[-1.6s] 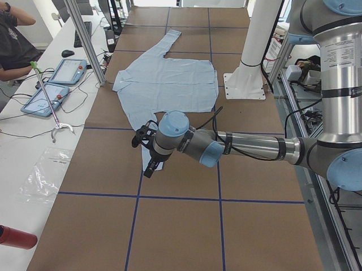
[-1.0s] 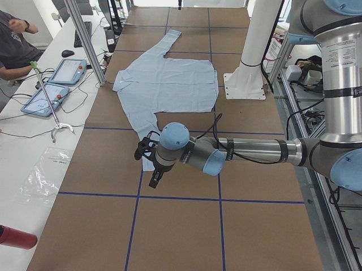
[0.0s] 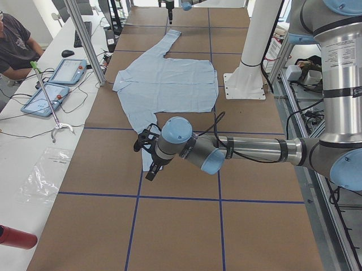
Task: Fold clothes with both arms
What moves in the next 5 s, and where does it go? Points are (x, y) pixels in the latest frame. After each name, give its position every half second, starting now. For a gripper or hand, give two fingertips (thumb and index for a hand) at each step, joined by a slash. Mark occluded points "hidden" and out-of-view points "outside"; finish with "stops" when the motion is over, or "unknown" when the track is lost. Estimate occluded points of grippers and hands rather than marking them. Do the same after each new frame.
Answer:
person's left hand: outside outside outside outside outside outside outside (57, 24)/(60, 17) (61, 19)/(64, 15) (66, 18)/(69, 15) (66, 18)/(70, 15)
robot's left gripper: (150, 177)/(160, 159) (148, 173)/(158, 155) (148, 172)/(159, 155) (148, 171)/(159, 154) (148, 171)/(159, 154) (148, 171)/(158, 154) (148, 170)/(158, 153) stops
robot's right gripper: (172, 24)/(171, 19) (169, 27)/(168, 22) (170, 30)/(168, 25) (171, 32)/(169, 28) (171, 32)/(170, 29) (170, 31)/(170, 31) (168, 32)/(168, 32) (162, 46)/(162, 46) (145, 64)/(145, 64) (142, 75)/(142, 75) (143, 82)/(143, 82)

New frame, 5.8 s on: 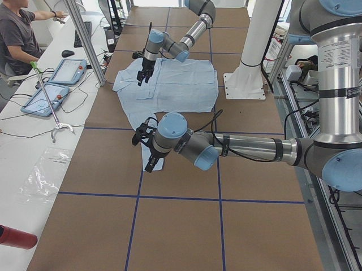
robot's left gripper: (149, 166)/(158, 149) (145, 165)/(150, 149) (147, 165)/(151, 150) (149, 170)/(152, 154) (154, 171)/(156, 156) (158, 172)/(160, 161) (160, 171)/(161, 164) (160, 170)/(161, 165) (161, 168)/(161, 167) (160, 166)/(160, 166) (160, 164)/(160, 164)
robot's right gripper: (140, 86)/(147, 83) (147, 79)/(155, 75) (152, 68)/(159, 65) (156, 60)/(163, 58) (157, 55)/(164, 53) (159, 53)/(165, 50) stops

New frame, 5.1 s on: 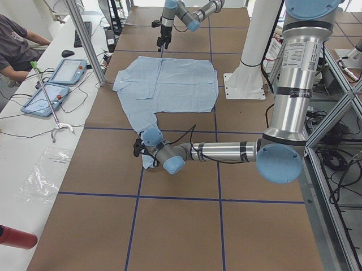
robot's left gripper: (160, 162)/(160, 162) (151, 136)/(151, 136) (154, 98)/(154, 98) (156, 67)/(156, 67) (160, 60)/(160, 60) (161, 57)/(161, 56) (166, 54)/(164, 43) (175, 63)/(173, 50) (180, 69)/(178, 56) stops
robot's right gripper: (159, 52)/(166, 50) (160, 49)/(166, 46) (162, 41)/(167, 39) (163, 36)/(168, 33) (163, 36)/(168, 33) (164, 36)/(168, 33) (172, 45)/(176, 41) (188, 52)/(193, 48) (196, 57)/(202, 54) (200, 60)/(206, 56) (206, 63)/(211, 58)

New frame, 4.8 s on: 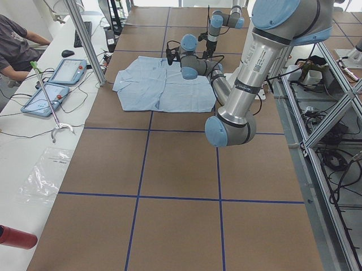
robot's left gripper: (182, 71)/(179, 58) (182, 71)/(179, 58) (182, 71)/(179, 58) (185, 74)/(182, 61) (202, 86)/(198, 76) (209, 101)/(205, 93) (210, 108)/(206, 100) (211, 110)/(207, 103) (210, 110)/(208, 106) stops

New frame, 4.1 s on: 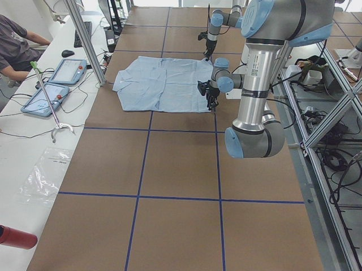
light blue long-sleeved shirt: (167, 85) (167, 85) (167, 85) (167, 85) (167, 83) (168, 80) (165, 80) (158, 82) (151, 83) (149, 84) (147, 84)
robot's left gripper: (210, 110)/(208, 107) (210, 110)/(208, 108) (210, 111)/(209, 108) (210, 111)/(209, 109) (211, 105)/(211, 105) (215, 90)/(215, 90) (192, 79)/(192, 79) (168, 83)/(168, 83) (148, 95)/(148, 94) (137, 101)/(137, 101) (131, 105)/(131, 105)
robot's right gripper: (207, 61)/(207, 61) (207, 61)/(207, 61) (207, 61)/(207, 61) (207, 61)/(207, 61) (207, 60)/(207, 60) (208, 49)/(208, 49) (198, 41)/(198, 41) (177, 40)/(177, 40) (158, 45)/(159, 45) (141, 50)/(141, 50) (137, 53)/(137, 53)

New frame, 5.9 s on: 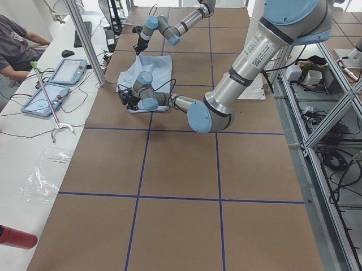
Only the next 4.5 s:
robot's right gripper: (137, 55)/(137, 55) (137, 55)/(137, 55) (137, 54)/(138, 54) (135, 52)/(142, 51) (150, 55)/(157, 53) (158, 56)/(165, 55) (163, 56)/(167, 55) stops

